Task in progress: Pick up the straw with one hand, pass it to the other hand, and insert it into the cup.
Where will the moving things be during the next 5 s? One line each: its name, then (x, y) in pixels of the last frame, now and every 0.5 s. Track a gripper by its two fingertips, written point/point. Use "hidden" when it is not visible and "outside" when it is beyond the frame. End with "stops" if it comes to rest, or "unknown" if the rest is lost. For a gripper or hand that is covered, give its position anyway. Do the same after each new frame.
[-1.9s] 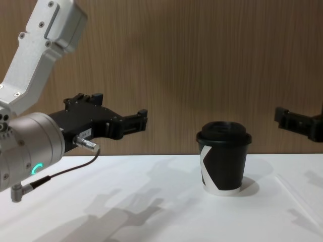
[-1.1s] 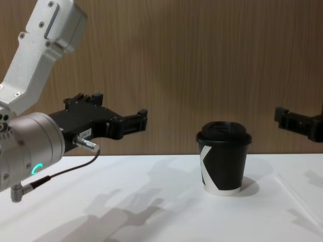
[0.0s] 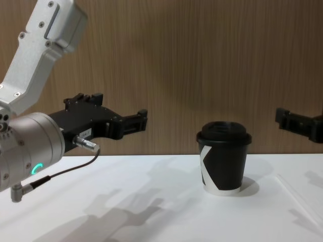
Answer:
right gripper: (280, 116)/(322, 112) (286, 131)/(322, 128) (287, 147)/(322, 143) (286, 161)/(322, 158) (290, 179)/(322, 175) (296, 195)/(322, 190) (303, 202)/(322, 198) (308, 210)/(322, 206) (307, 217)/(322, 213) (301, 221)/(322, 216) (300, 222)/(322, 218)

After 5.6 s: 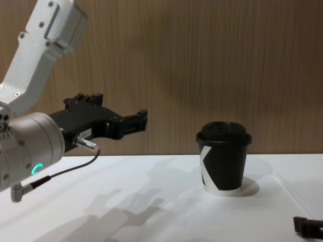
white straw: (303, 204) (303, 204) (296, 207) (289, 206) (296, 193) (308, 172) (319, 132) (309, 106) (288, 85) (265, 64) (251, 45)
right gripper: (298, 224)/(322, 220) (303, 223)/(322, 219) (315, 221)/(322, 219) (318, 221)/(322, 219) outside outside outside outside outside (318, 79)/(319, 77) (299, 60)/(301, 56)

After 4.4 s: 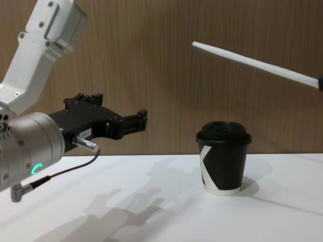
white straw: (267, 68) (254, 49) (240, 30) (230, 17) (228, 16) stops
left gripper: (144, 117)/(98, 99) (144, 117)/(98, 99) (144, 117)/(98, 99) (144, 117)/(98, 99) (144, 112)/(99, 95) (145, 87)/(100, 74) (144, 53)/(101, 49) (147, 35)/(106, 40) (153, 16)/(116, 31) (159, 2)/(127, 23) (169, 0)/(137, 16)
right gripper: (321, 83)/(322, 81) (302, 64)/(305, 60) (283, 45)/(286, 40) (269, 32)/(272, 26) (265, 31)/(267, 25) stops

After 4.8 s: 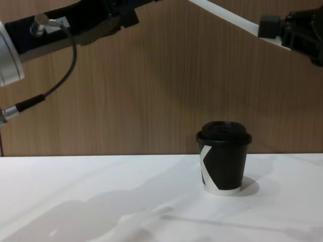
white straw: (228, 16) (228, 16) (227, 16) (225, 16) (223, 16) (219, 16) (217, 17) (211, 24) (206, 32) (201, 38) (195, 41)
left gripper: (165, 0)/(133, 18) (175, 0)/(143, 13) (183, 0)/(152, 8) (183, 0)/(158, 4) (182, 0)/(165, 0) (173, 0)/(165, 0) (166, 0)/(164, 0) (168, 0)/(166, 0) (170, 0)/(168, 0) (175, 0)/(173, 0) (179, 0)/(177, 0)
right gripper: (263, 30)/(266, 24) (263, 30)/(266, 24) (263, 30)/(266, 24) (263, 30)/(266, 24) (263, 30)/(266, 24) (263, 30)/(266, 24) (263, 30)/(266, 24) (258, 35)/(265, 19) (253, 41)/(265, 14) (251, 43)/(265, 12) (251, 44)/(265, 12)

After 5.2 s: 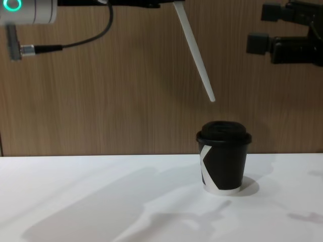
white straw: (191, 42) (191, 43) (191, 48) (194, 57) (198, 64) (201, 66) (205, 67) (207, 70) (209, 77) (216, 103) (223, 127)
left gripper: (181, 0)/(178, 0) (182, 0)/(179, 0) (185, 5)/(182, 5) (189, 16)/(185, 16) (194, 25)/(190, 25) (199, 30)/(195, 30) (204, 35)/(200, 35) (207, 39)/(203, 39) (210, 43)/(201, 41) (219, 46)/(191, 41) (223, 46)/(180, 38)
right gripper: (251, 44)/(265, 12) (251, 44)/(265, 12) (251, 44)/(265, 12) (251, 44)/(265, 12) (251, 44)/(265, 12) (251, 44)/(265, 12) (251, 44)/(265, 12) (251, 44)/(265, 12) (251, 44)/(265, 12) (251, 44)/(265, 12) (252, 37)/(268, 10)

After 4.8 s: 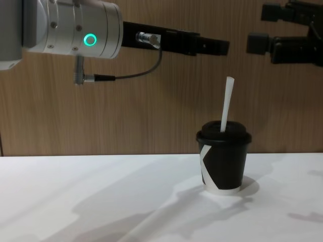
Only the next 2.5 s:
left gripper: (226, 48)/(181, 39) (220, 43)/(178, 35) (215, 38)/(175, 31) (210, 32)/(171, 26) (209, 24)/(167, 19) (209, 21)/(167, 16)
right gripper: (251, 44)/(265, 12) (252, 27)/(272, 7) (252, 10)/(279, 3) (250, 0)/(282, 0) (240, 0)/(278, 0) (225, 0)/(267, 0)

